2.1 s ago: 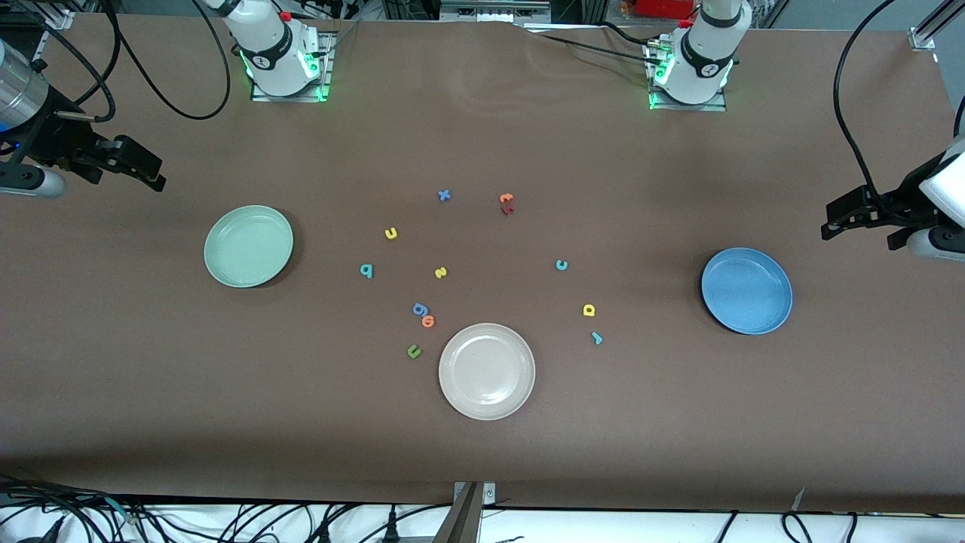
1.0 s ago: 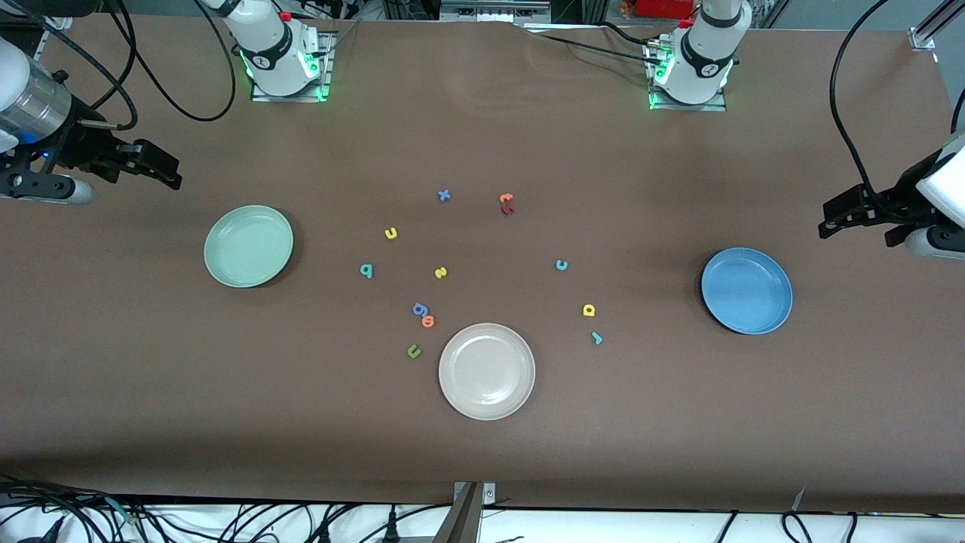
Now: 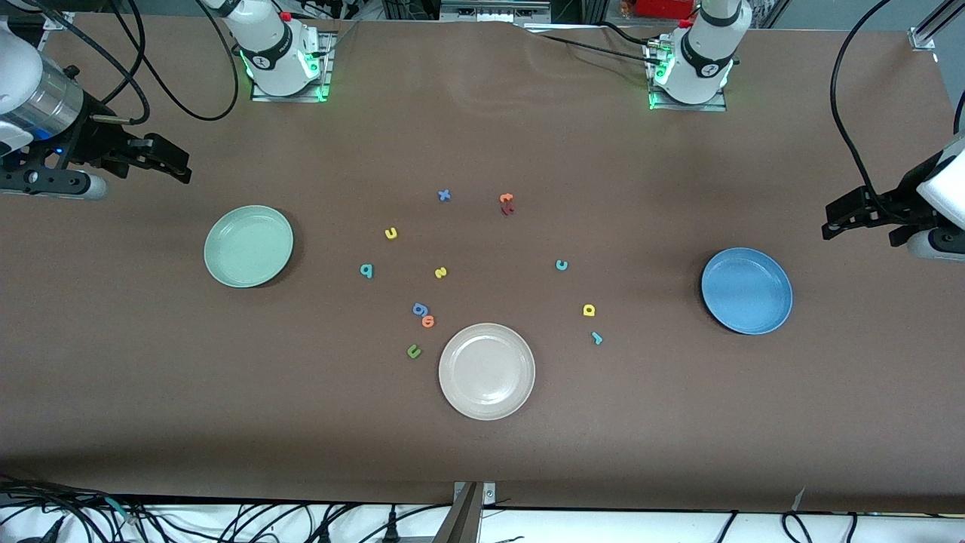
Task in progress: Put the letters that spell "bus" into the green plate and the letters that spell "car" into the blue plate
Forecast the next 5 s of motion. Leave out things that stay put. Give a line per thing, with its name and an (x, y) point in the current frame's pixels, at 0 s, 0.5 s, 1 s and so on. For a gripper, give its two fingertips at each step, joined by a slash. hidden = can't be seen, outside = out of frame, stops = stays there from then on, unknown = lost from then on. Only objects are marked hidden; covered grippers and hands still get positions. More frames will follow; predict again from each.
robot's right gripper: (129, 172)/(185, 177) (134, 173)/(189, 177) (134, 173)/(189, 177) (134, 173)/(189, 177) (134, 173)/(189, 177) (134, 173)/(189, 177) (134, 173)/(189, 177) (137, 174)/(192, 178) (138, 173)/(193, 177) (140, 168)/(195, 171) (189, 162)/(244, 160)

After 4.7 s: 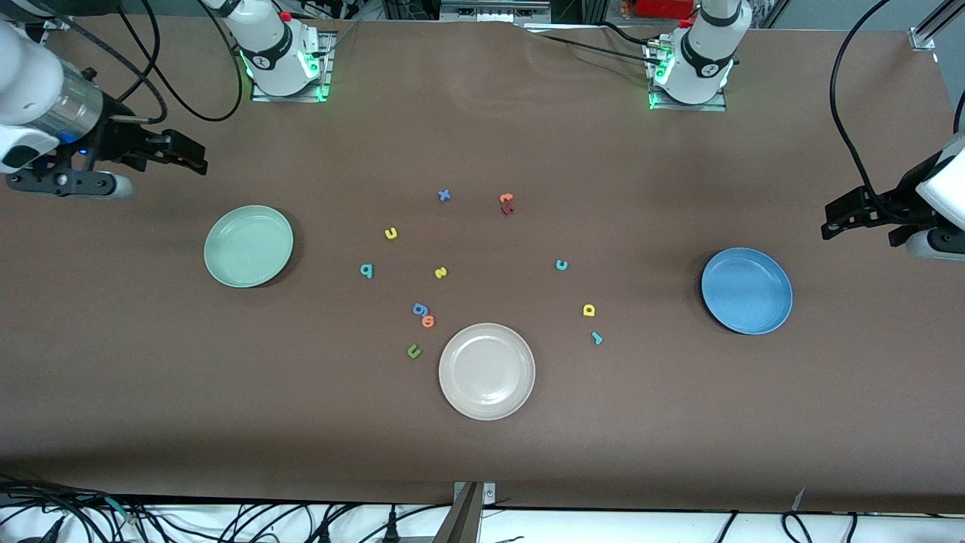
robot's left gripper: (826, 233)/(888, 239) (826, 233)/(888, 239) (825, 233)/(887, 239) (823, 232)/(885, 239) (822, 232)/(884, 239) (775, 244)/(831, 252) (726, 245)/(778, 256) (661, 254)/(706, 268) (615, 262)/(659, 267) (586, 278)/(625, 279) (563, 288)/(598, 283)
robot's right gripper: (146, 166)/(201, 169) (207, 170)/(262, 168) (267, 234)/(315, 236) (332, 255)/(371, 261) (344, 262)/(375, 266) (348, 267)/(373, 271) (351, 269)/(374, 272) (355, 270)/(376, 273) (362, 271)/(374, 273) (352, 273)/(364, 274) (281, 260)/(295, 260)

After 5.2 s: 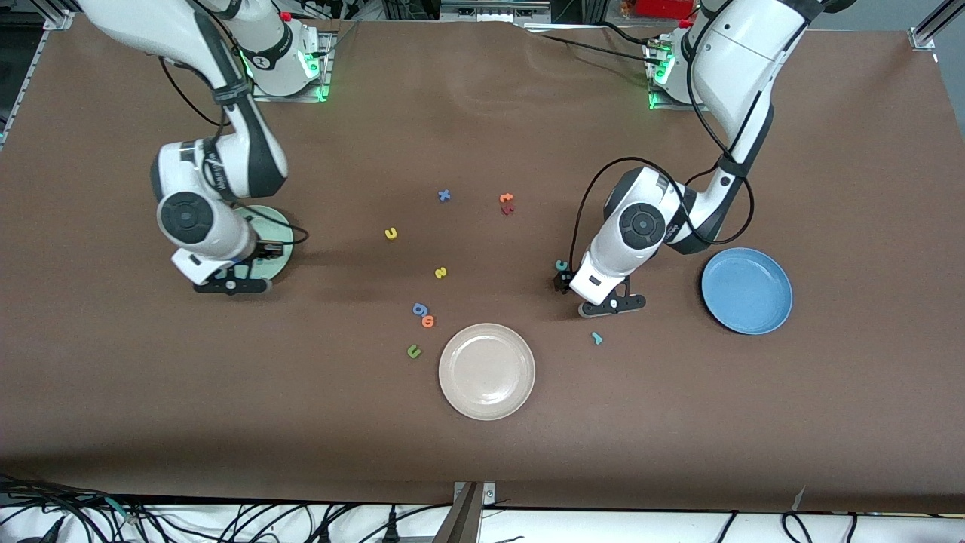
robot's left gripper: (564, 289)/(598, 284) (578, 299)/(611, 296) (574, 303)/(607, 299) (577, 312)/(610, 309) (577, 311)/(609, 309) (580, 312)/(600, 311) (585, 313)/(597, 313) (599, 321)/(611, 322) (622, 331)/(635, 333) (660, 326)/(672, 330) (716, 301)/(728, 307)
robot's right gripper: (257, 257)/(271, 257) (235, 243)/(251, 242) (253, 234)/(293, 237) (342, 216)/(375, 234) (382, 218)/(406, 239) (388, 224)/(405, 240) (387, 227)/(401, 240) (390, 232)/(397, 238) (355, 233)/(364, 238) (262, 236)/(273, 239) (241, 229)/(258, 233)

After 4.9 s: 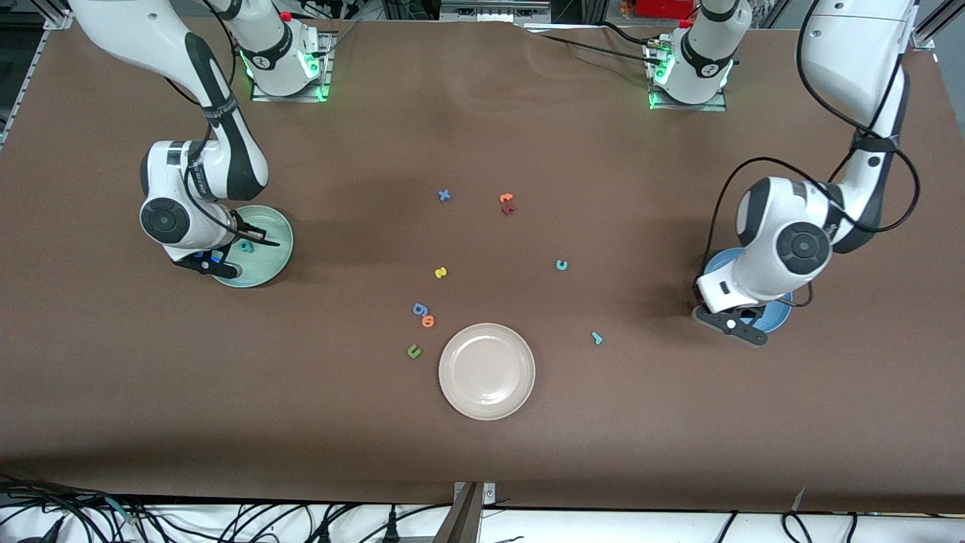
robot's left gripper: (705, 305)/(717, 310) (740, 288)/(752, 293) (734, 280)/(751, 290) (704, 289)/(732, 302) (631, 294)/(662, 297) (583, 300)/(611, 291) (578, 324)/(602, 311) (588, 334)/(609, 322) (587, 338)/(608, 326) (587, 339)/(607, 329) (593, 338)/(604, 333)
robot's right gripper: (242, 229)/(254, 233) (219, 223)/(258, 233) (190, 222)/(237, 230) (187, 212)/(238, 217) (228, 206)/(279, 211) (292, 222)/(338, 222) (376, 268)/(411, 265) (433, 269)/(457, 268) (432, 273)/(454, 271) (436, 273)/(449, 272) (430, 274)/(442, 273)

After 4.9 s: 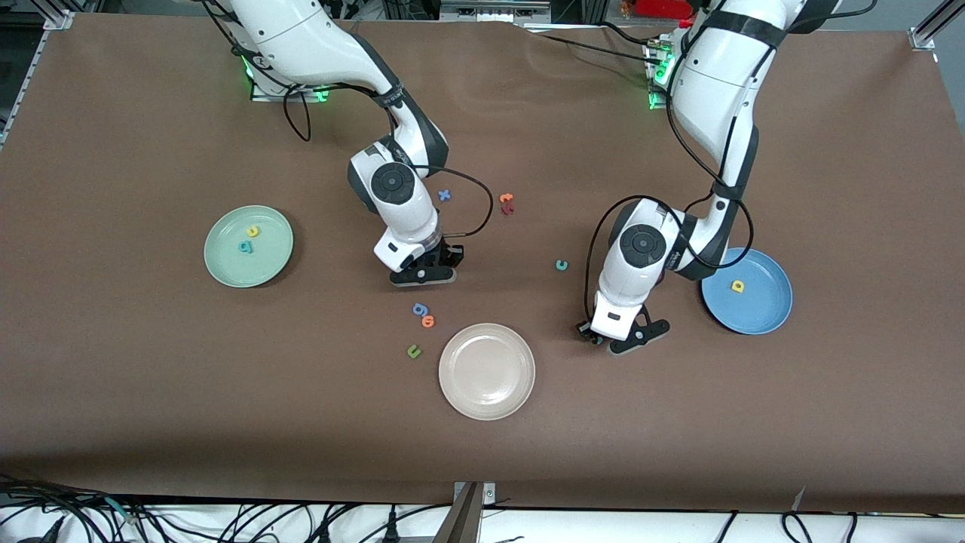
robot's left gripper: (592, 339)/(605, 333) (596, 337)/(602, 335) (598, 339)/(604, 337) (622, 346)/(629, 345) (659, 317)/(666, 318) (730, 305)/(738, 307) (747, 286)/(755, 289) (739, 273)/(771, 285) (707, 280)/(743, 297) (624, 270)/(660, 281) (575, 254)/(610, 260)
robot's right gripper: (436, 273)/(447, 272) (339, 264)/(352, 263) (241, 242)/(254, 242) (235, 238)/(249, 239) (213, 246)/(255, 249) (202, 257)/(251, 258) (167, 234)/(223, 234) (154, 223)/(211, 223) (158, 208)/(215, 207) (151, 207)/(208, 203) (88, 187)/(151, 186)

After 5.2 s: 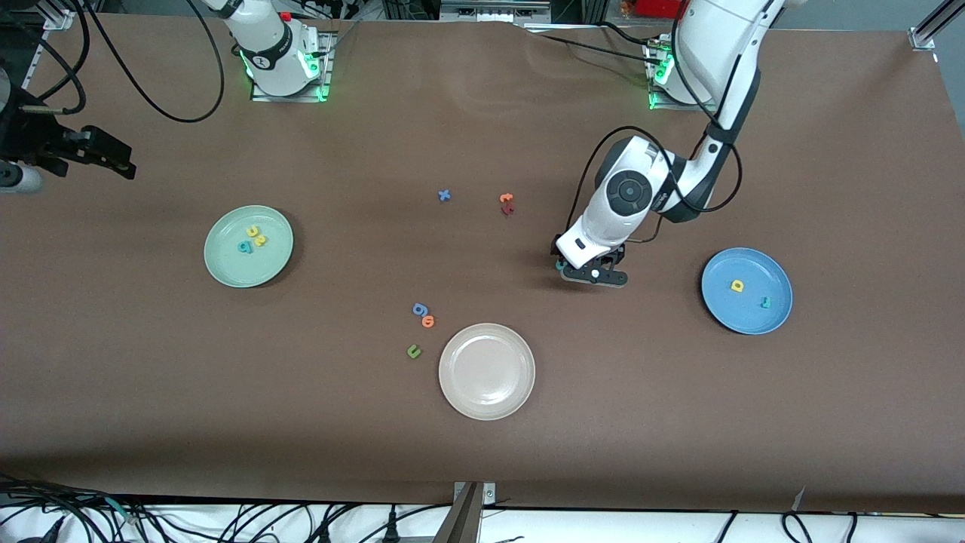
robot's left gripper: (561, 258)/(595, 262) (553, 264)/(585, 266) (546, 262)/(575, 264) (547, 266)/(571, 267) (548, 266)/(570, 268) (555, 268)/(566, 269) (574, 281)/(586, 283) (648, 308)/(660, 312) (715, 310)/(727, 316) (742, 298)/(754, 304) (735, 291)/(765, 307)

